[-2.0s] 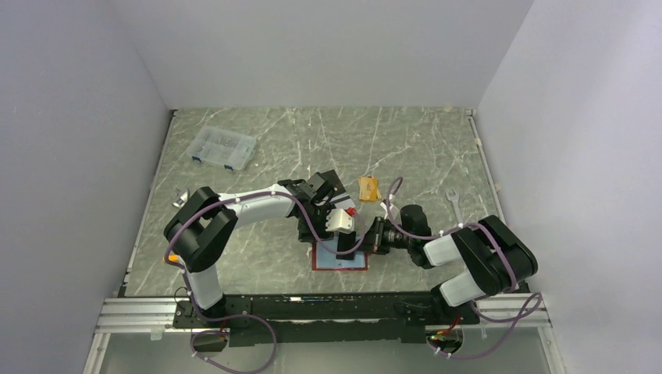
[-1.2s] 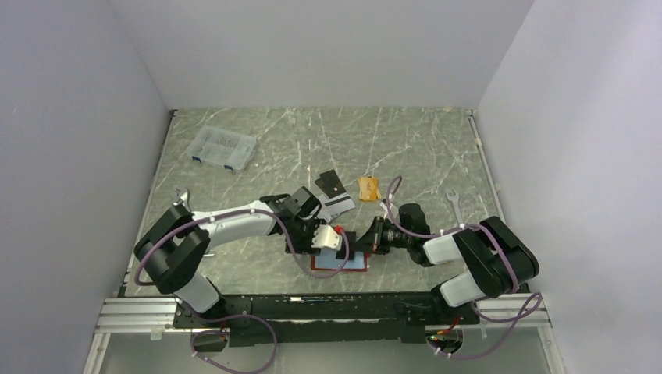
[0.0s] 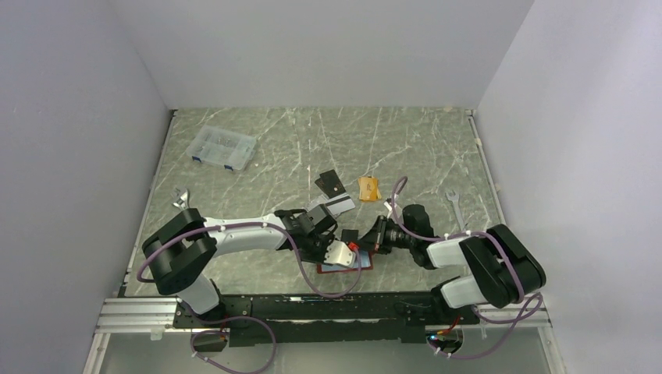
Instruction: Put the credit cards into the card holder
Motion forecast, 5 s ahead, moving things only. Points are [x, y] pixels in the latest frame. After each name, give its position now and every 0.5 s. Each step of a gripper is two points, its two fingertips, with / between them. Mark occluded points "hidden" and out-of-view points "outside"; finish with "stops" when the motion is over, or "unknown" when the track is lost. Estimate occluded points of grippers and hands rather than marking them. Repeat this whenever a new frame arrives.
robot's right gripper: [354, 245]/[354, 245] [355, 250]/[355, 250] [353, 256]/[353, 256] [352, 254]/[352, 254] [350, 254]/[350, 254] [341, 255]/[347, 256] [349, 250]/[354, 251] [350, 251]/[350, 251] [344, 245]/[344, 245] stops

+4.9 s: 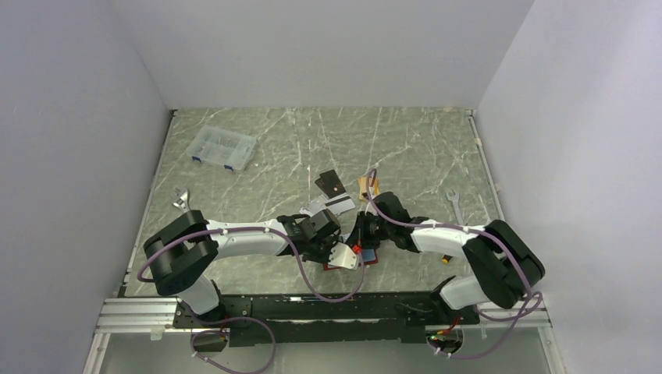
robot's left gripper: [322, 251]/[321, 255] [317, 226]/[311, 255] [322, 170]/[327, 200] [344, 158]/[355, 182] [355, 170]/[362, 181] [352, 173]/[357, 177] [355, 183]/[356, 184] [354, 185]/[355, 186] [353, 188]/[355, 190] [354, 186]/[355, 188] [359, 186]/[360, 188]
robot's right gripper: [345, 245]/[345, 245] [369, 200]/[378, 204] [381, 190]/[394, 197] [378, 185]/[391, 191] [376, 177]/[387, 184] [373, 176]/[382, 182] [369, 185]/[376, 191] stops

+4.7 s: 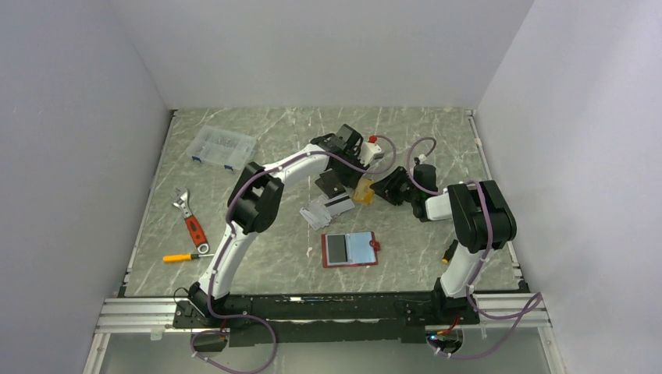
orange credit card: [364, 190] [365, 192] [365, 194] [366, 195] [372, 199] [379, 202] [381, 198] [374, 186] [366, 183] [356, 183] [346, 183]
robot's left gripper: [355, 186]/[356, 188] [360, 187]/[361, 189] [362, 190]/[363, 191] [365, 192]/[365, 193] [371, 199]/[371, 199] [359, 189]/[359, 190] [348, 165]/[359, 183] [325, 154]/[339, 175] [322, 172]/[330, 186] [341, 175]/[341, 185] [342, 176]/[342, 176]
robot's right gripper: [372, 186]/[376, 191] [372, 186]/[377, 191] [372, 187]/[376, 192] [373, 190]/[376, 194] [374, 195]/[377, 198] [380, 200]/[380, 200] [383, 198]/[383, 198] [374, 181]/[374, 181] [367, 180]/[367, 179] [354, 175]/[354, 174] [346, 179]/[346, 179]

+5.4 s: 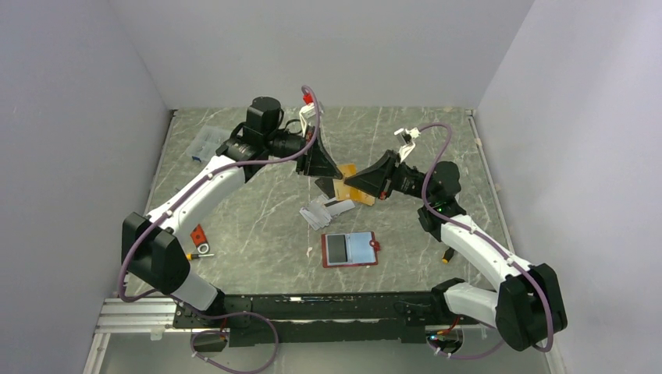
orange credit card: [346, 183] [344, 180] [341, 178] [341, 173] [342, 174] [344, 179] [358, 225] [374, 243] stops
robot's left gripper: [341, 175]/[341, 175] [341, 176]/[341, 176] [337, 170]/[337, 170] [337, 165]/[337, 165] [338, 168]/[338, 168] [338, 171]/[338, 173] [336, 204]/[338, 213] [325, 240]/[325, 249] stops
robot's right gripper: [345, 181]/[345, 180] [347, 184]/[347, 184] [346, 193]/[346, 192] [342, 183]/[343, 182] [342, 179]/[342, 178] [343, 178]/[343, 177] [355, 221]/[355, 221] [373, 243]/[373, 243] stops

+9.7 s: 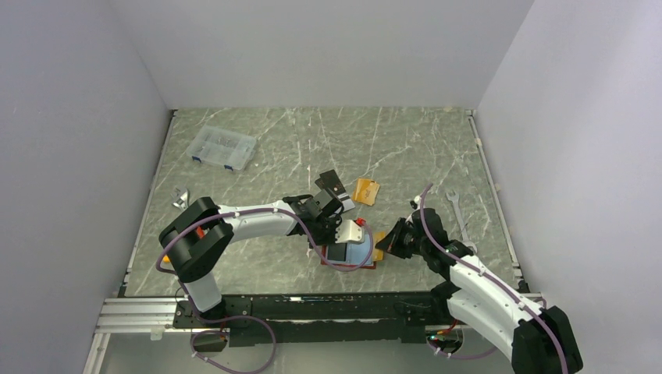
orange credit card: [379, 246] [376, 246] [373, 241] [368, 245] [360, 250] stops
robot's left gripper: [327, 242]/[327, 244] [327, 242]/[326, 244] [326, 242]/[326, 244] [326, 243]/[326, 244] [325, 242]/[324, 243] [318, 228]/[318, 229] [325, 249]/[324, 250] stops
robot's right gripper: [377, 245]/[377, 245] [374, 245]/[374, 245] [371, 238]/[371, 238] [364, 243]/[365, 243] [357, 246]/[357, 246] [354, 246]/[354, 246] [361, 245]/[361, 245] [358, 249]/[358, 249] [357, 249]/[358, 249] [355, 244]/[355, 244] [355, 244]/[357, 244]

